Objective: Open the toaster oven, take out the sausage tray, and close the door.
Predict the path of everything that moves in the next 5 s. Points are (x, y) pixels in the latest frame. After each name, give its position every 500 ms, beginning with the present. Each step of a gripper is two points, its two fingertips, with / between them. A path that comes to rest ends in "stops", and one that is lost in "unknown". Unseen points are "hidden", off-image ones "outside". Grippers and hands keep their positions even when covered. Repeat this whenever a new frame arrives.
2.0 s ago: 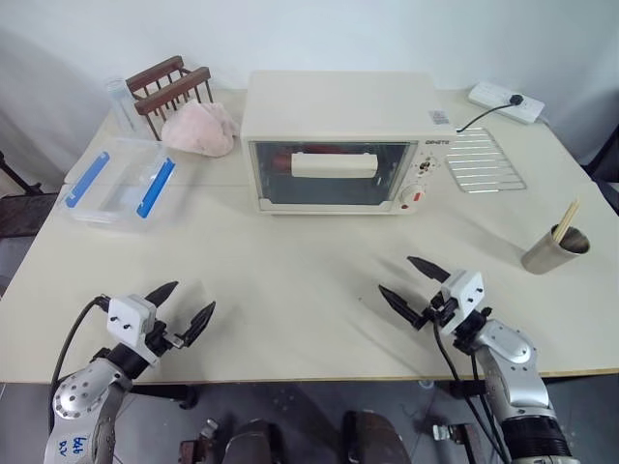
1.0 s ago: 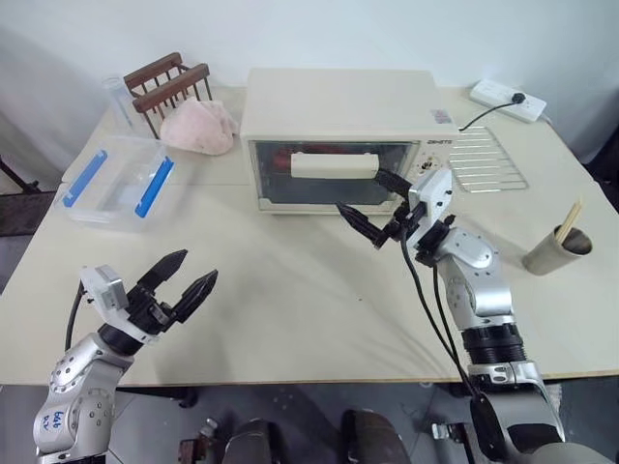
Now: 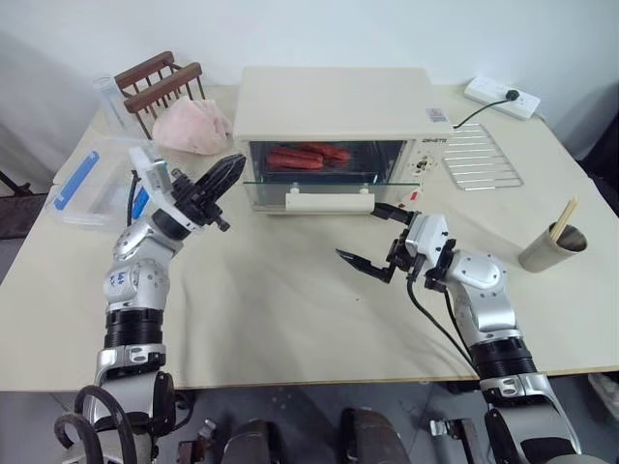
cream toaster oven: (340, 139) (349, 139) (356, 139) (337, 138) (342, 137) (334, 136) (328, 134) (324, 132) (319, 130) (314, 129) (308, 129)
glass oven door with cream handle: (328, 196) (333, 209) (335, 239) (319, 244) (324, 243) (318, 244) (315, 245) (313, 246) (306, 241) (300, 238) (295, 236)
metal baking tray: (323, 159) (329, 158) (336, 159) (319, 157) (323, 156) (317, 159) (313, 163) (309, 166) (305, 159) (301, 162) (296, 173)
red sausage: (326, 151) (333, 150) (339, 151) (322, 149) (327, 148) (320, 151) (316, 156) (312, 160) (308, 152) (303, 158) (298, 172)
red sausage: (297, 154) (304, 153) (310, 154) (294, 152) (299, 151) (292, 154) (287, 158) (283, 161) (279, 153) (275, 159) (270, 173)
red sausage: (295, 162) (302, 161) (308, 161) (292, 160) (297, 160) (290, 163) (284, 167) (279, 170) (275, 162) (272, 168) (267, 183)
left gripper: (241, 155)/(246, 158) (263, 182)/(266, 186) (288, 226)/(289, 229) (281, 237)/(289, 250) (226, 224)/(254, 253) (229, 218)/(258, 246) (236, 204)/(265, 233) (243, 189)/(272, 218) (245, 153)/(273, 180) (246, 140)/(274, 161) (246, 135)/(275, 149)
right gripper: (368, 207)/(336, 249) (388, 221)/(357, 263) (461, 258)/(429, 294) (395, 182)/(363, 224) (363, 145)/(343, 147) (349, 153)/(341, 155) (338, 164)/(335, 169) (328, 173)/(329, 180) (324, 167)/(325, 173) (320, 175)/(321, 181) (316, 191)/(317, 197)

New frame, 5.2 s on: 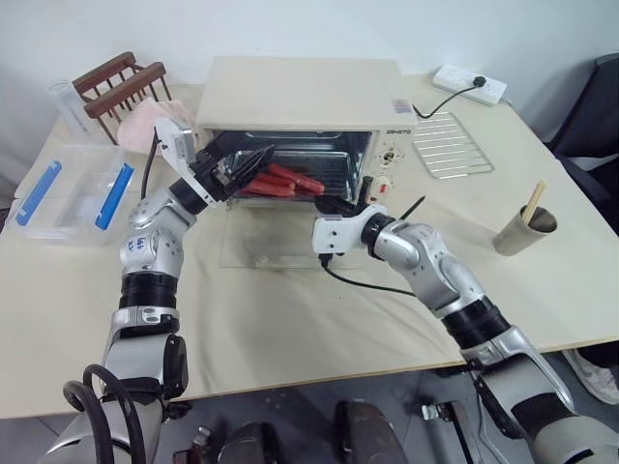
cream toaster oven: (306, 129) (325, 131) (340, 131) (343, 132) (344, 132) (345, 133) (346, 134) stops
glass oven door with cream handle: (293, 236) (306, 236) (315, 235) (317, 235) (319, 235) (319, 235) (320, 236) (322, 236) (321, 236) (322, 232) (327, 199)
metal baking tray: (294, 177) (303, 194) (311, 208) (306, 222) (298, 227) (297, 244) (295, 256) (269, 256) (192, 249) (134, 249) (133, 254)
red sausage: (296, 178) (309, 196) (320, 205) (313, 222) (303, 234) (302, 243) (300, 246) (274, 245) (203, 241) (123, 236) (109, 236)
red sausage: (268, 179) (277, 198) (282, 213) (276, 232) (267, 241) (267, 259) (268, 273) (247, 275) (184, 273) (136, 272) (134, 277)
red sausage: (265, 188) (272, 207) (278, 222) (273, 244) (264, 254) (266, 272) (270, 286) (251, 287) (194, 282) (148, 277) (145, 281)
left gripper: (247, 133)/(276, 145) (249, 139)/(276, 156) (237, 160)/(258, 172) (232, 196)/(239, 202) (249, 218)/(244, 226) (251, 242)/(247, 247) (251, 258)/(248, 263) (228, 263)/(226, 268) (160, 273)/(161, 277) (112, 283)/(115, 287) (111, 287)/(113, 291)
right gripper: (314, 197)/(315, 203) (322, 221)/(324, 226) (332, 235)/(334, 241) (332, 249)/(335, 254) (328, 254)/(330, 260) (332, 245)/(335, 269) (349, 229)/(346, 272) (389, 228)/(380, 261) (412, 254)/(411, 259) (387, 258)/(388, 261) (384, 212)/(384, 216)

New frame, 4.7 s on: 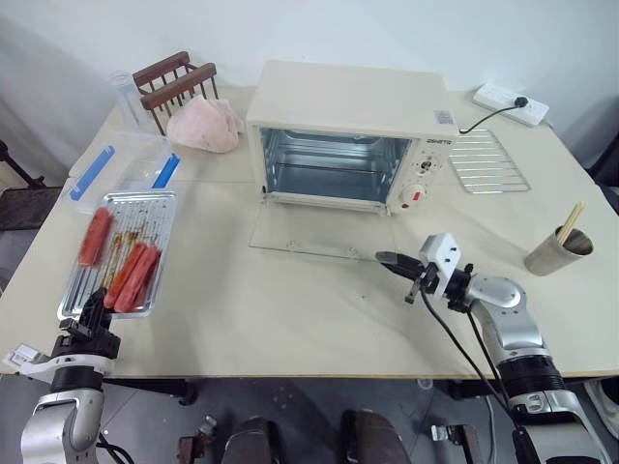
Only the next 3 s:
cream toaster oven: (350, 136) (349, 136) (357, 137) (364, 137) (384, 140) (399, 143) (384, 141)
glass oven door with cream handle: (324, 230) (330, 178) (337, 174) (345, 170) (362, 171) (377, 173) (363, 171)
metal baking tray: (123, 253) (139, 255) (217, 275) (294, 294) (349, 301) (371, 300) (371, 304)
red sausage: (95, 237) (119, 235) (209, 259) (299, 283) (366, 298) (389, 298) (388, 302)
red sausage: (125, 275) (140, 278) (204, 294) (268, 309) (322, 312) (345, 309) (346, 313)
red sausage: (136, 278) (151, 283) (211, 303) (271, 322) (322, 325) (344, 321) (344, 326)
left gripper: (103, 288)/(105, 292) (116, 287)/(118, 291) (185, 289)/(184, 294) (253, 291)/(249, 297) (306, 287)/(303, 292) (331, 281)/(327, 286) (341, 285)/(336, 289)
right gripper: (376, 254)/(377, 258) (390, 184)/(388, 188) (417, 224)/(408, 246) (444, 263)/(428, 304) (466, 291)/(444, 339) (480, 307)/(459, 355) (484, 314)/(463, 361)

